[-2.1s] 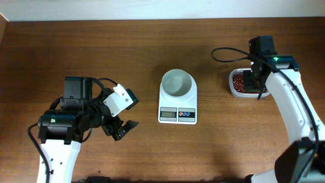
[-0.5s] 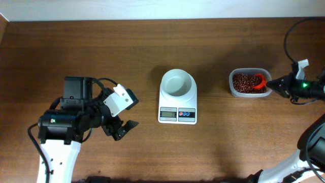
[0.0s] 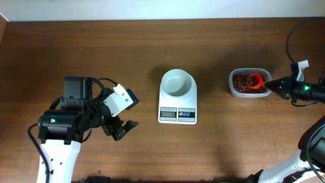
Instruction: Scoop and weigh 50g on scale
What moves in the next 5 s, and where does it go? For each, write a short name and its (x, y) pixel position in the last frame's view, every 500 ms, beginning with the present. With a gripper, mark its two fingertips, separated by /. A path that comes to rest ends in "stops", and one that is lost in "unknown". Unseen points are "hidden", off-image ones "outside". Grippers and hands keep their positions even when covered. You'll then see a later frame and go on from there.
red measuring scoop: (258, 81) (262, 80) (226, 76) (191, 81) (183, 81) (182, 79) (181, 77) stops
robot's right gripper: (266, 84)/(266, 85) (272, 85)/(272, 85) (239, 79)/(239, 79) (199, 84)/(199, 84) (193, 80)/(193, 80) stops

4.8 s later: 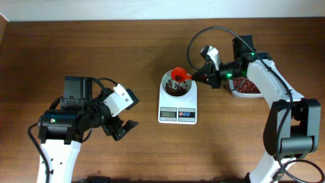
red measuring scoop: (180, 75) (182, 77) (183, 76) (196, 75) (232, 79) (250, 82) (250, 84) (254, 80) (226, 73) (206, 73) (190, 74)
robot's right gripper: (192, 77)/(192, 77) (194, 79)/(194, 79) (190, 79)/(190, 78) (195, 71)/(195, 71) (262, 76)/(262, 76) (252, 87)/(252, 87) (254, 86)/(254, 86) (266, 84)/(266, 84) (244, 76)/(244, 76) (195, 78)/(195, 78) (195, 76)/(195, 76)

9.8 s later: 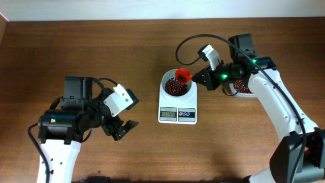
red measuring scoop: (183, 76) (184, 76) (184, 76) (184, 77) (184, 77) (183, 77) (182, 76) (237, 66) hidden hidden hidden
robot's right gripper: (193, 78)/(193, 78) (193, 78)/(193, 78) (192, 79)/(192, 79) (191, 79)/(191, 79) (192, 80)/(192, 80) (191, 80)/(191, 79) (190, 78)/(190, 78) (244, 67)/(244, 66) (259, 80)/(259, 80) (259, 81)/(259, 81) (242, 82)/(242, 82)

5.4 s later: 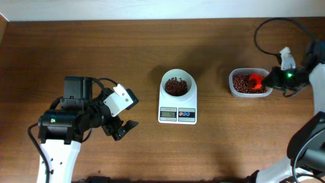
red measuring scoop: (256, 81) (256, 83) (245, 83) (250, 81) (253, 81) (254, 81) (241, 77) (199, 78) (186, 77) (184, 73) (184, 73)
robot's right gripper: (262, 82)/(262, 82) (259, 85)/(259, 85) (248, 84)/(248, 84) (259, 83)/(259, 83) (262, 85)/(262, 85) (264, 83)/(264, 83) (255, 77)/(255, 77) (207, 78)/(207, 78) (197, 77)/(197, 77) (194, 74)/(194, 74) (194, 74)/(194, 74)

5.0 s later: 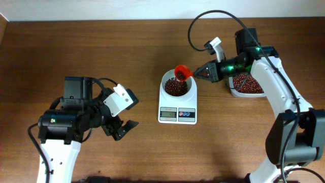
red measuring scoop: (184, 73) (187, 73) (186, 73) (189, 71) (205, 70) (255, 81) (266, 84) (254, 97) (247, 115) (250, 119) (251, 117)
robot's right gripper: (194, 74)/(194, 74) (197, 74)/(197, 74) (196, 74)/(196, 74) (196, 74)/(196, 74) (215, 68)/(215, 68) (269, 81)/(269, 81) (270, 80)/(270, 80) (280, 92)/(280, 92) (245, 126)/(245, 126) (252, 129)/(258, 140) (261, 126)/(265, 146)

